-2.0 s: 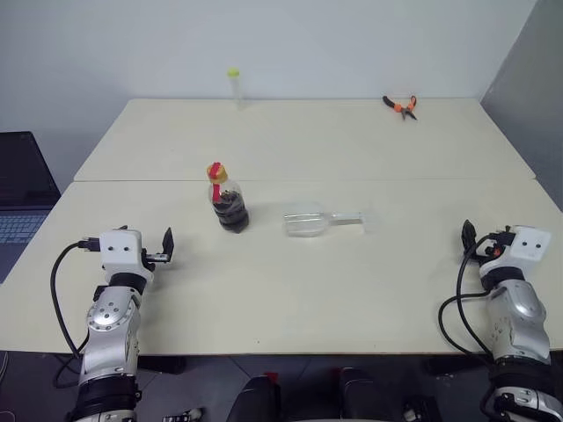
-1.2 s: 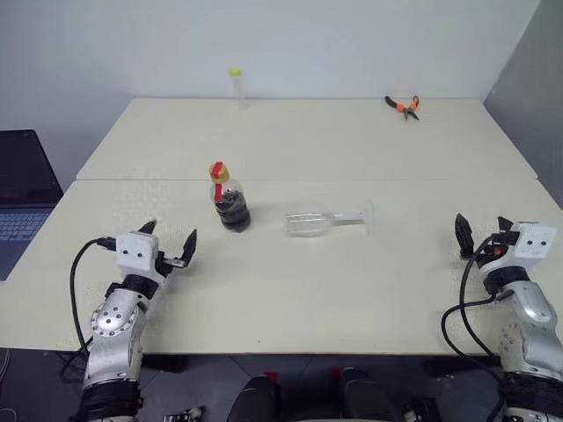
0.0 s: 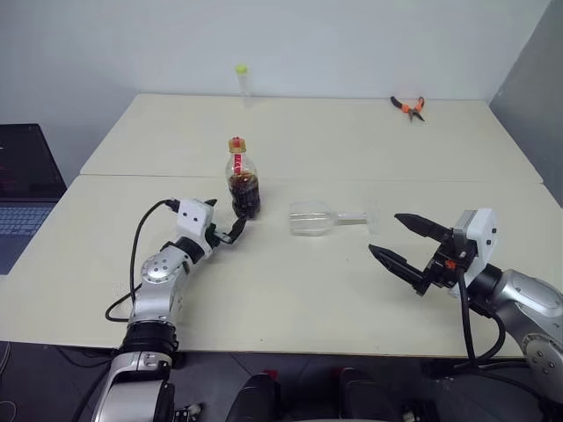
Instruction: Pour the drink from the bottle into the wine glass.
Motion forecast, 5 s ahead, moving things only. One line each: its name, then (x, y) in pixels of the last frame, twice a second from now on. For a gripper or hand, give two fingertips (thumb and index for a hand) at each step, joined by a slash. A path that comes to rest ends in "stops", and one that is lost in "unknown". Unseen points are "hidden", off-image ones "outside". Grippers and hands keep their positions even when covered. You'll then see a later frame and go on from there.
plastic cola bottle: (243, 182) (243, 185) (242, 188) (241, 191) (265, 208) (289, 225) (312, 245) (325, 253) (328, 260) (331, 268) (333, 270)
yellow bottle cap with red tape: (237, 143) (235, 148) (233, 153) (231, 158) (261, 176) (291, 193) (321, 217) (339, 229) (345, 237) (351, 246) (354, 248)
clear wine glass: (331, 219) (331, 219) (331, 219) (331, 219) (330, 212) (329, 206) (327, 197) (325, 182) (320, 161) (316, 140) (317, 120)
left gripper: (216, 200)/(246, 215) (220, 195)/(250, 211) (223, 190)/(254, 207) (229, 186)/(257, 199) (259, 201)/(282, 216) (290, 217)/(308, 233) (320, 236)/(332, 254) (332, 245)/(340, 264) (335, 251)/(341, 270) (338, 259)/(344, 278) (340, 262)/(345, 282)
right gripper: (368, 244)/(394, 215) (364, 244)/(389, 213) (360, 244)/(384, 210) (355, 242)/(378, 207) (353, 241)/(377, 205) (350, 239)/(376, 203) (344, 238)/(369, 201) (323, 249)/(346, 207) (330, 252)/(345, 219) (343, 259)/(346, 233) (358, 261)/(356, 229)

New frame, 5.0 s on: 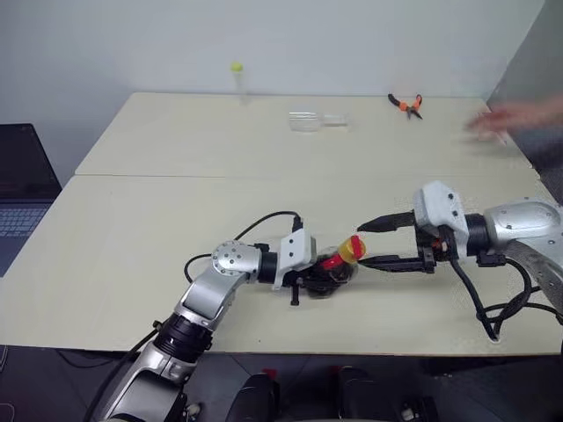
plastic cola bottle: (333, 270) (335, 252) (337, 250) (338, 251) (345, 267) (346, 269) (346, 265) (347, 261) stops
yellow bottle cap with red tape: (354, 248) (354, 228) (357, 227) (356, 229) (369, 250) (369, 250) (369, 245) (369, 240) stops
clear wine glass: (317, 120) (342, 124) (412, 198) (368, 219) stops
left gripper: (340, 262)/(345, 282) (339, 246)/(344, 266) (341, 244)/(347, 263) (341, 245)/(347, 265) (349, 260)/(352, 280) (347, 264)/(351, 283) (348, 260)/(352, 279) (348, 256)/(352, 276) stops
right gripper: (358, 261)/(356, 229) (348, 241)/(374, 205) (337, 236)/(366, 212) (345, 232)/(360, 220) (362, 258)/(367, 236) (376, 265)/(379, 236) (379, 262)/(390, 233) (381, 259)/(401, 230) (382, 261)/(408, 231) (355, 229)/(385, 199) (371, 244)/(400, 215)
human hand: (478, 135)/(465, 127) (371, 134)/(362, 118) (454, 205)/(439, 186) (422, 207)/(402, 200) outside outside outside outside outside outside outside

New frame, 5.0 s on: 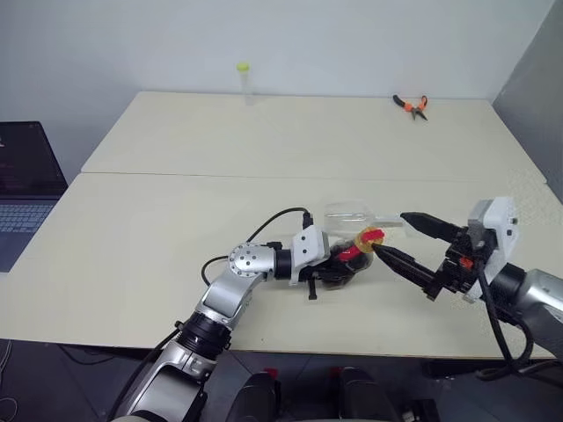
plastic cola bottle: (348, 260) (348, 262) (348, 262) (354, 255) (350, 258) (351, 257) (325, 242) (263, 206) (222, 186) (213, 187) (210, 187)
yellow bottle cap with red tape: (371, 238) (372, 239) (371, 240) (378, 232) (410, 244) (429, 273) (426, 281) (428, 282) (428, 282) (423, 281) (421, 280)
left gripper: (350, 255)/(355, 274) (350, 256)/(355, 275) (350, 257)/(355, 276) (357, 251)/(362, 270) (353, 252)/(358, 272) (354, 252)/(359, 271) (326, 238)/(335, 255) (258, 203)/(277, 216) (212, 183)/(237, 194) (195, 182)/(232, 185) (191, 203)/(231, 206)
right gripper: (371, 244)/(400, 215) (349, 249)/(376, 218) (358, 239)/(369, 226) (366, 229)/(377, 218) (397, 243)/(409, 233) (415, 272)/(432, 261) (389, 273)/(413, 254) (340, 255)/(362, 224) (295, 241)/(313, 203) (288, 243)/(306, 204) (298, 250)/(317, 211)

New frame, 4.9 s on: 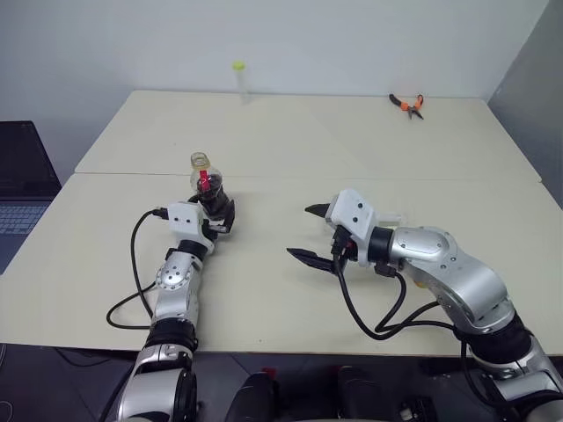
clear wine glass: (368, 220) (368, 220) (365, 220) (364, 218) (363, 216) (371, 186) (350, 181) (340, 187) stops
left gripper: (193, 196)/(233, 199) (183, 229)/(222, 234) (253, 229)/(277, 255) (280, 226)/(298, 258) (284, 222)/(301, 255) (274, 222)/(294, 252) (267, 209)/(290, 239) (265, 199)/(288, 230) (261, 191)/(286, 223) (252, 191)/(280, 223) (212, 210)/(251, 226)
right gripper: (286, 249)/(304, 209) (344, 254)/(367, 217) (375, 242)/(392, 212) (381, 230)/(391, 207) (385, 222)/(390, 207) (376, 207)/(383, 202) (336, 203)/(346, 201) (320, 212)/(336, 205) (316, 219)/(339, 206) (328, 236)/(353, 218) (342, 258)/(364, 229)

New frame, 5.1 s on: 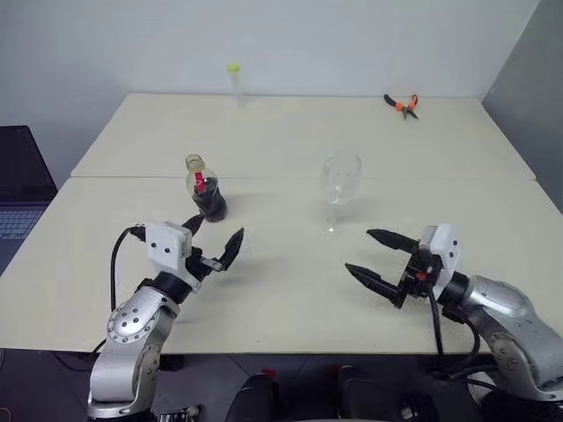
plastic cola bottle: (206, 189) (208, 188) (208, 188) (208, 186) (237, 155) (286, 147) (305, 130) (305, 128) stops
left gripper: (203, 215)/(244, 227) (180, 200)/(221, 207) (188, 190)/(223, 196) (195, 184)/(221, 191) (226, 153)/(250, 164) (280, 135)/(297, 150) (296, 117)/(308, 133) (305, 115)/(308, 134) (314, 110)/(311, 131) (312, 112)/(309, 132) (310, 112)/(307, 131)
right gripper: (345, 263)/(366, 231) (331, 258)/(350, 220) (328, 257)/(348, 220) (325, 259)/(346, 222) (332, 239)/(360, 207) (338, 212)/(372, 186) (336, 205)/(372, 183) (341, 189)/(380, 171) (333, 191)/(371, 172) (332, 194)/(369, 175) (329, 195)/(367, 175)

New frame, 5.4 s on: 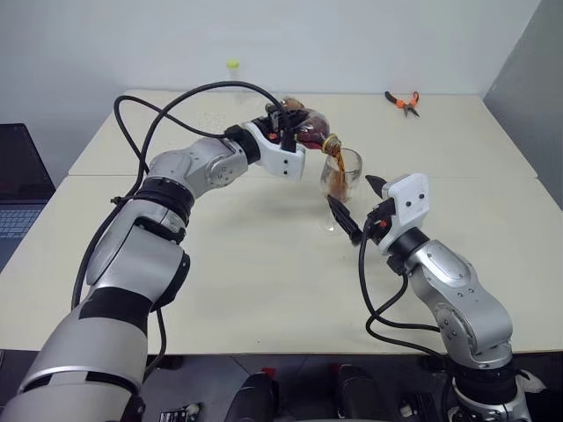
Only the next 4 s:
plastic cola bottle: (305, 125) (305, 122) (305, 119) (307, 119) (310, 119) (299, 124) (240, 161) (216, 177) (209, 182)
left gripper: (309, 112)/(305, 131) (309, 109)/(306, 129) (310, 107)/(306, 127) (310, 106)/(308, 127) (311, 106)/(312, 127) (290, 113)/(302, 131) (229, 158)/(251, 165) (205, 175)/(228, 180) (196, 182)/(232, 187)
right gripper: (327, 195)/(365, 176) (329, 198)/(366, 179) (331, 201)/(367, 181) (330, 202)/(366, 182) (327, 203)/(363, 182) (319, 210)/(354, 183) (302, 220)/(335, 190) (287, 222)/(317, 189) (288, 228)/(315, 194)

